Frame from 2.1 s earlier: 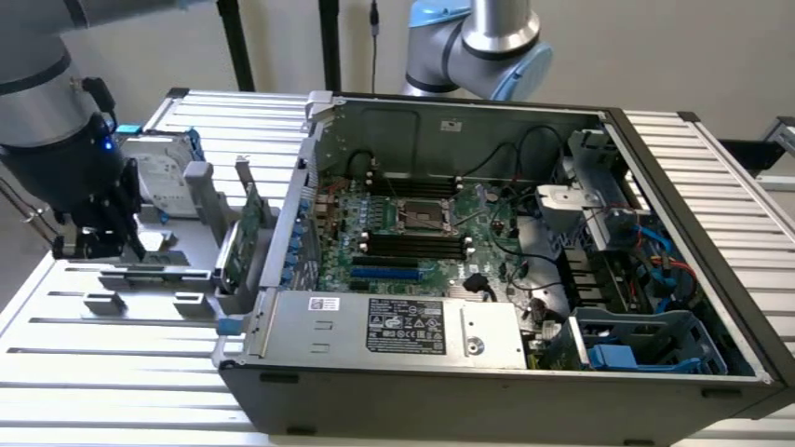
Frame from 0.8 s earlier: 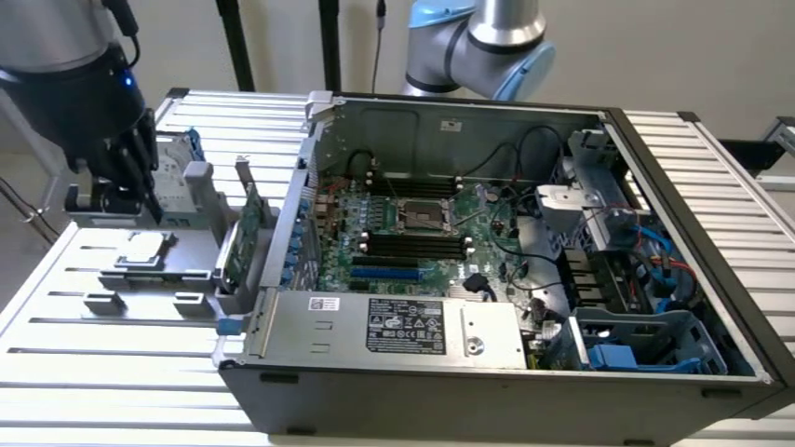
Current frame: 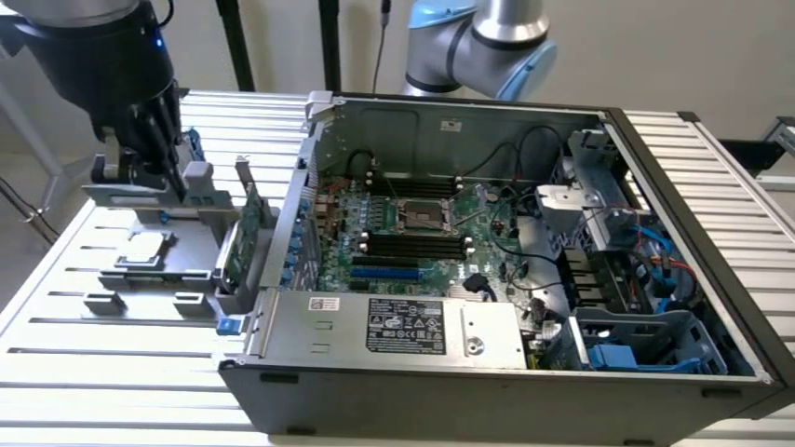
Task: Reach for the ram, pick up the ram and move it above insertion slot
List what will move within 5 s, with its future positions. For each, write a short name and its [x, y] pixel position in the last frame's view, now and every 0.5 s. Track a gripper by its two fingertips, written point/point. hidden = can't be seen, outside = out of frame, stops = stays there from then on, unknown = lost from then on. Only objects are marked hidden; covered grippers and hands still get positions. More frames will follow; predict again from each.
green RAM stick: [157, 197] [170, 190] [183, 183] [196, 175] [214, 172] [234, 169] [256, 166] [275, 159] [290, 150] [308, 144] [329, 140]
gripper: [177, 199]/[176, 202] [192, 188]/[191, 191] [204, 181]/[203, 184] [215, 175]/[215, 178] [231, 170]/[231, 173] [254, 168]/[254, 171] [277, 166]/[276, 169] [294, 160]/[294, 163] [308, 151]/[308, 153] [323, 144]/[323, 146] [345, 141]/[345, 143]

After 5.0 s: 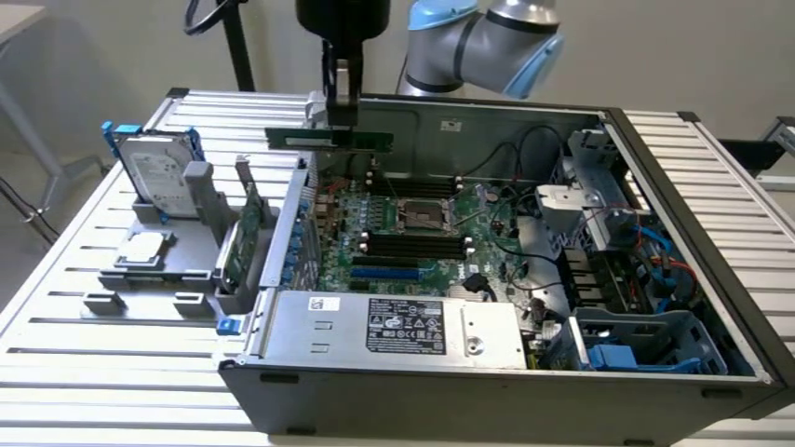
green RAM stick: [329, 140] [351, 140] [372, 142] [392, 146] [412, 149] [425, 153] [426, 156] stops
gripper: [345, 141]/[345, 143] [367, 140]/[367, 143] [388, 142]/[388, 144] [407, 144]/[408, 146] [427, 149]/[427, 151] [439, 154]/[440, 156] [441, 157]/[441, 160] [442, 160]/[442, 162] stops

